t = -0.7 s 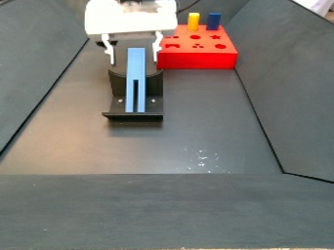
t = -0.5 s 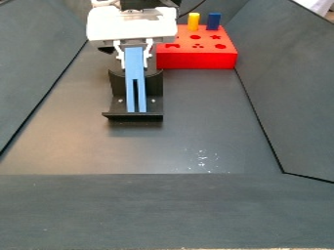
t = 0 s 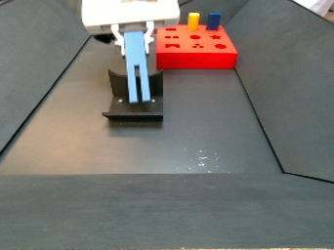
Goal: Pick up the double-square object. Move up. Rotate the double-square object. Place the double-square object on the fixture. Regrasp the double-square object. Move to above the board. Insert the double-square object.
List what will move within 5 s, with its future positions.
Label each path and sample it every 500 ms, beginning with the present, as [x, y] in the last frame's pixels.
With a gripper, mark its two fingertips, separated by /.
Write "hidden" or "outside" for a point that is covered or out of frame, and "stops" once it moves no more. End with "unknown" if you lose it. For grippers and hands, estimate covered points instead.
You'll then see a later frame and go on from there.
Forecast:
light blue double-square peg: [137, 65] [138, 39] [144, 19] [157, 7] hidden hidden hidden [162, 3] [165, 8] [170, 14] [172, 16]
gripper: [129, 57]/[146, 55] [128, 30]/[147, 29] outside outside outside outside outside outside outside outside outside

